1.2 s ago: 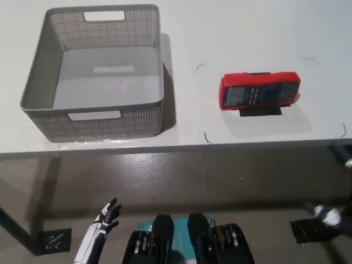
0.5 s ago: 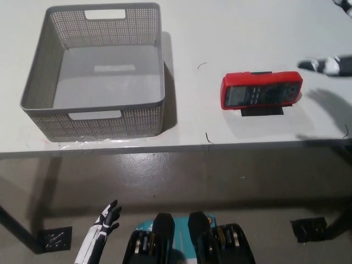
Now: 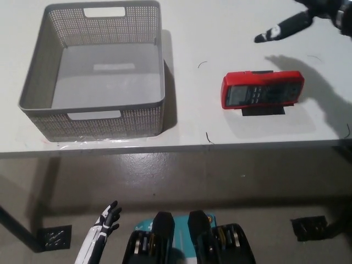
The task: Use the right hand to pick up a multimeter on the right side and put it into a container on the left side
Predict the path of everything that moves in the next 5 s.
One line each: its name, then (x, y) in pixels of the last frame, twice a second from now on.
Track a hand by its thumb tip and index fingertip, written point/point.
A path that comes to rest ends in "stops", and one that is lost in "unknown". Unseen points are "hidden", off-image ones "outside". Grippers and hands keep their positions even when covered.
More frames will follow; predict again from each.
red multimeter: (261, 90) (261, 90) (261, 90) (261, 90) (261, 90) (261, 89) (258, 86) (259, 66) (231, 27) (157, 12) (113, 42)
left hand: (116, 202)/(120, 208) (117, 200)/(121, 206) (117, 198)/(122, 205) (118, 198)/(123, 205) (120, 198)/(124, 205) (128, 201)/(132, 207) (132, 202)/(136, 209) (132, 204)/(136, 210) (131, 207)/(135, 213) (132, 208)/(135, 215) (136, 205)/(139, 212)
right hand: (255, 40)/(269, 0) (242, 51)/(250, 11) (243, 60)/(252, 23) (250, 75)/(256, 39) (253, 96)/(257, 61) (249, 103)/(253, 71) (248, 97)/(255, 66) (250, 70)/(267, 47) (221, 22)/(245, 15) (143, 4)/(166, 0) (108, 31)/(127, 13)

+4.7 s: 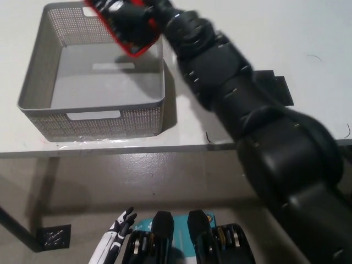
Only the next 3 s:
red multimeter: (120, 14) (108, 60) (99, 88) stops
left hand: (133, 208)/(136, 215) (138, 203)/(141, 210) (142, 200)/(145, 207) (142, 199)/(145, 206) (141, 203)/(144, 211) (140, 207)/(143, 215) (130, 205)/(134, 211)
right hand: (105, 7)/(127, 0) (110, 46)/(127, 22) (121, 62)/(136, 29) (154, 31)/(173, 0) (217, 32)/(240, 0) (250, 152)/(266, 118) (257, 222)/(268, 175)

